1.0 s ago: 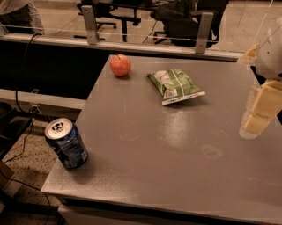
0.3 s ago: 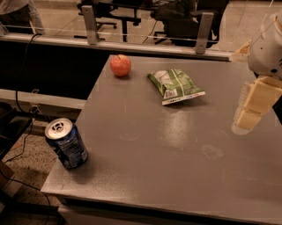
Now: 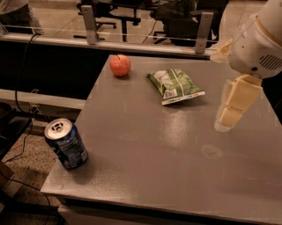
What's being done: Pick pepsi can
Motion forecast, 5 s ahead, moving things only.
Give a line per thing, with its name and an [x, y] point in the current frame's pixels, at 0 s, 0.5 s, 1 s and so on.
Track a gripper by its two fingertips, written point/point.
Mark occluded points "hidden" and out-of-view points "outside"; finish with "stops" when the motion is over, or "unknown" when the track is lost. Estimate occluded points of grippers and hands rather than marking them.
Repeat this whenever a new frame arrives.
blue pepsi can: [67, 143] [67, 143] [67, 143] [67, 143] [67, 143] [67, 143] [67, 143] [67, 143] [67, 143] [74, 129] [82, 115]
robot gripper: [221, 128]/[212, 59] [188, 132]/[179, 64] [152, 140]/[143, 74] [129, 148]/[120, 82] [105, 158]/[97, 91] [89, 167]/[81, 99] [77, 175]/[67, 106] [68, 174]/[61, 112] [60, 159]/[59, 123] [67, 143]/[69, 107] [74, 127]/[78, 91]

